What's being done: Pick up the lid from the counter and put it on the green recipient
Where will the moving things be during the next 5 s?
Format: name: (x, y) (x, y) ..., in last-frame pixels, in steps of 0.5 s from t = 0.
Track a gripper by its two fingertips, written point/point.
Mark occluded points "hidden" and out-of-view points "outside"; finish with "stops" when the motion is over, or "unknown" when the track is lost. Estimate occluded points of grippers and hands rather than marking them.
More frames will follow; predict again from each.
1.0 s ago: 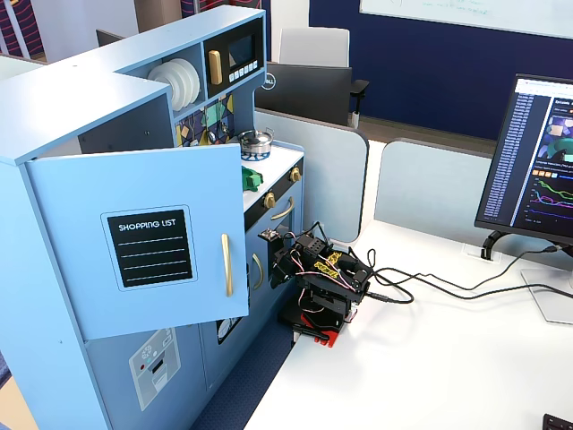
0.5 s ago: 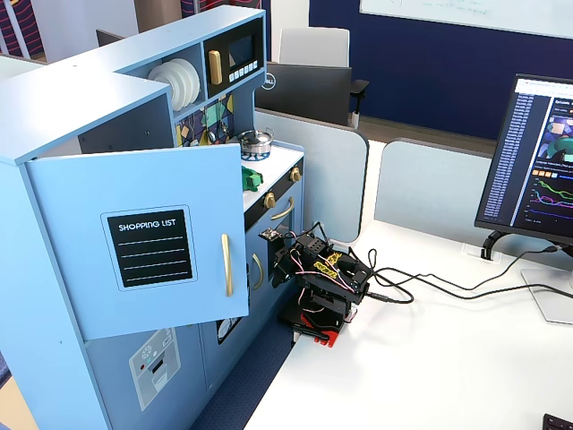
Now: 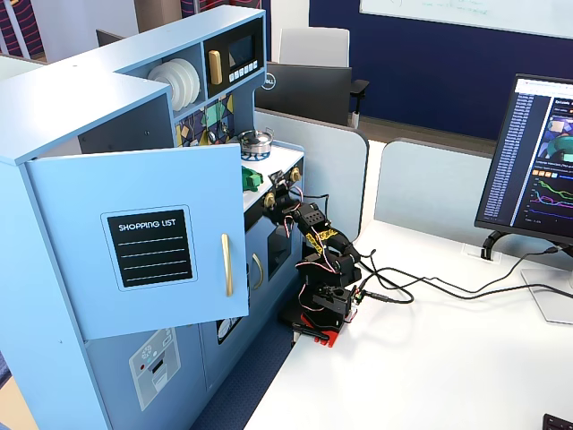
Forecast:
green lid: (233, 175) (233, 175) (233, 175) (232, 174) (229, 171) (223, 159) (211, 148) hidden hidden hidden hidden
black robot gripper: (262, 215)/(266, 211) (247, 188)/(250, 182) (243, 188)/(249, 182) (237, 185)/(245, 179) (234, 181)/(239, 177) (231, 168)/(237, 165) (219, 159)/(224, 155) (209, 169)/(214, 165) (202, 176)/(207, 172) (199, 175)/(211, 167) (222, 174)/(233, 167)

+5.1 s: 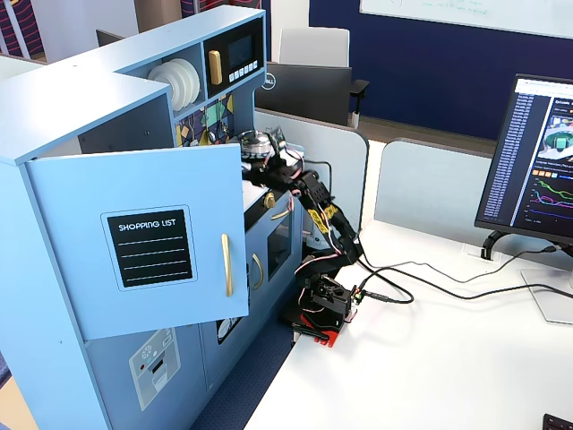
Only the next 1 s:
black robot gripper: (228, 175)/(238, 168) (259, 262)/(262, 259) (270, 290)/(273, 288)

